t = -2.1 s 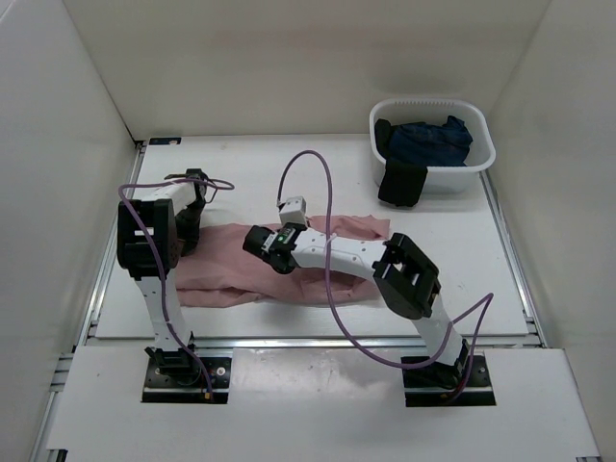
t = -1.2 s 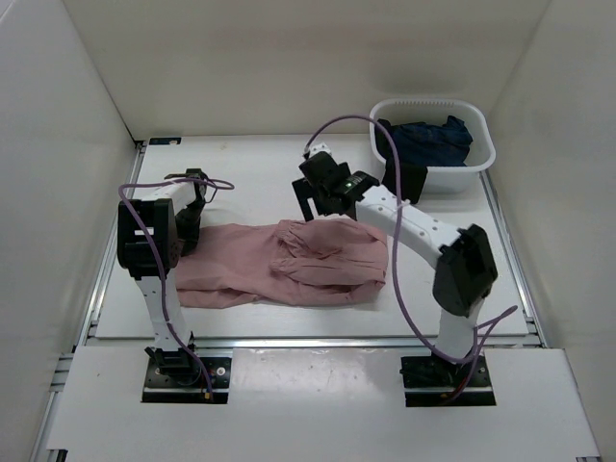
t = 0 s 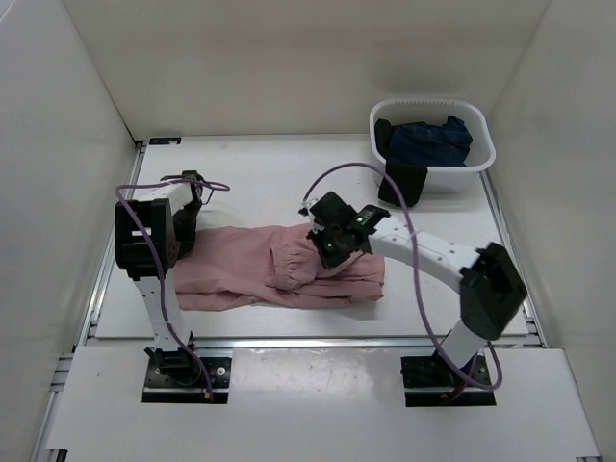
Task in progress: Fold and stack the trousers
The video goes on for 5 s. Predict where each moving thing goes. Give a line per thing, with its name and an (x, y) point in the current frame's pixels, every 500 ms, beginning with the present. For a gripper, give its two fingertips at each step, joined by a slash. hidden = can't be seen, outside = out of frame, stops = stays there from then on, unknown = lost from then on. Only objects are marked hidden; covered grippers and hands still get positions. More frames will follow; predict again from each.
pink trousers: (279, 267) (278, 267) (279, 267) (302, 259) (335, 247) (328, 255) (322, 265) stops
robot's left gripper: (165, 255)/(179, 258) (162, 256)/(177, 259) (162, 256)/(178, 259) (159, 249)/(176, 251) (149, 231)/(173, 231) (146, 239)/(170, 238) (149, 239)/(173, 239) (162, 237)/(186, 238) (196, 216)/(220, 214) (192, 214)/(217, 214) (256, 273)/(276, 287)
robot's right gripper: (324, 264)/(324, 264) (307, 250)/(335, 238) (361, 262)/(393, 267) (380, 273)/(380, 273) (388, 210)/(389, 210) (305, 274)/(306, 274) (288, 289)/(312, 272) (313, 301)/(313, 301) (263, 280)/(263, 280) (278, 218)/(299, 212) (266, 223)/(289, 220)

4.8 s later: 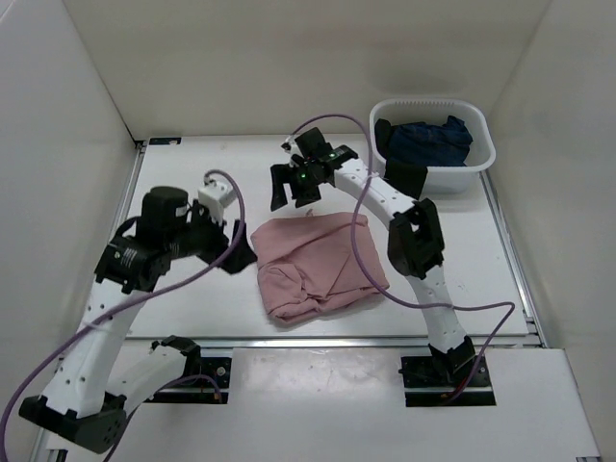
pink trousers: (319, 265) (319, 265) (319, 265) (322, 264) (323, 262) (322, 258) (322, 258) (321, 257) (305, 250) (297, 248) (297, 248)
robot's left gripper: (231, 240)/(257, 255) (266, 313)/(284, 331) (271, 309)/(283, 324) (273, 317)/(273, 317) (267, 320)/(268, 321) (255, 301)/(272, 323) (246, 239)/(273, 254) (256, 262)/(278, 264) (223, 234)/(246, 231) (195, 224)/(219, 218) (165, 224)/(191, 214)
robot's right gripper: (272, 209)/(294, 207) (261, 229)/(282, 225) (262, 238)/(275, 236) (273, 229)/(273, 229) (285, 221)/(285, 221) (284, 186)/(310, 192) (349, 218)/(369, 223) (357, 266)/(378, 274) (338, 244)/(351, 252) (342, 258)/(352, 267) (355, 243)/(381, 262)

